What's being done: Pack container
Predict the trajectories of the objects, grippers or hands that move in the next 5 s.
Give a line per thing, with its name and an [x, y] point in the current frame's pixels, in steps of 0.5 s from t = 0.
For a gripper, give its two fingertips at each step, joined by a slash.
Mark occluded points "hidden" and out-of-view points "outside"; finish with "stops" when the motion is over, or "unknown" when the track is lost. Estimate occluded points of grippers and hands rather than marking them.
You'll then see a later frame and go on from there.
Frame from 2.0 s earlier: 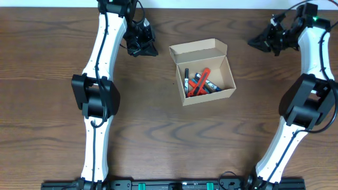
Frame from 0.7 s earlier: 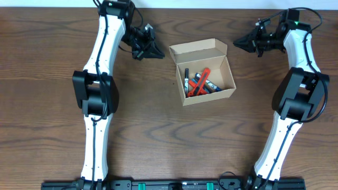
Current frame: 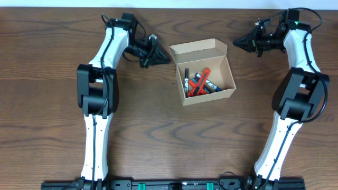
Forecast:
cardboard box with hinged lid: [203, 72] [203, 72] [203, 72] [203, 72] [203, 72] [203, 72] [203, 67] [202, 63] [202, 62] [202, 68] [203, 74]
robot's left gripper: [170, 63]/[170, 62] [170, 66]/[171, 65] [174, 63]/[174, 63] [174, 64]/[174, 63] [174, 64]/[174, 63] [178, 67]/[178, 67] [178, 65]/[178, 64] [179, 61]/[179, 60] [182, 44]/[182, 44] [178, 56]/[180, 53] [145, 25]/[162, 24]
robot's right gripper: [234, 43]/[234, 43] [234, 42]/[234, 42] [229, 43]/[229, 43] [230, 47]/[230, 47] [226, 51]/[226, 51] [220, 47]/[220, 47] [220, 43]/[220, 43] [220, 31]/[220, 31] [222, 23]/[222, 23] [222, 21]/[222, 22] outside

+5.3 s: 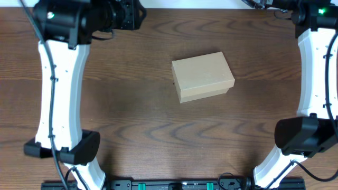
robot's left gripper: [133, 11]/[144, 12] [151, 19]/[152, 19] [187, 33]/[188, 33] [193, 51]/[194, 52] [194, 70]/[195, 70] [201, 73]/[201, 73] [203, 82]/[203, 82] [200, 89]/[201, 89] [200, 89]/[200, 89] [177, 42]/[177, 42] [95, 27]/[98, 28]

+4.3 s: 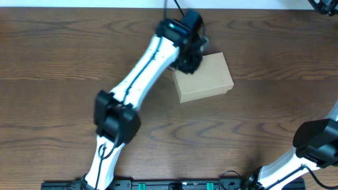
robot's left gripper: [191, 68]/[192, 68] [129, 27]/[130, 28] [53, 23]/[68, 23] [20, 25]/[70, 22] [19, 26]/[70, 23] [20, 30]/[70, 29] [20, 34]/[70, 33] stops
robot's right gripper: outside outside outside outside outside outside [298, 19]/[318, 25] [296, 59]/[329, 66] [297, 67]/[330, 76] [299, 68]/[333, 78] [311, 53]/outside

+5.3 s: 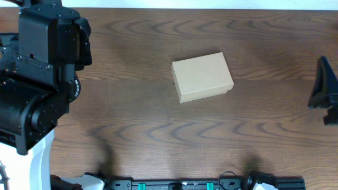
robot's right gripper: [321, 55]/outside [280, 79]/[331, 72] [256, 99]/[295, 93] [256, 100]/[295, 97] [254, 100]/[293, 97] [249, 100]/[285, 98] [240, 103]/[272, 100] [237, 107]/[267, 104] stops

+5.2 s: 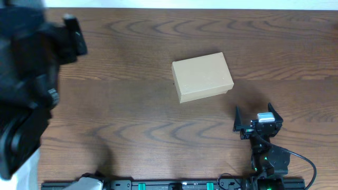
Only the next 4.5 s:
robot's left gripper: [12, 19]/[64, 11] [44, 51]/[88, 52] [48, 93]/[86, 91] [66, 112]/[97, 109] [72, 119]/[101, 116] [74, 120]/[102, 117] [72, 108]/[101, 105] stops

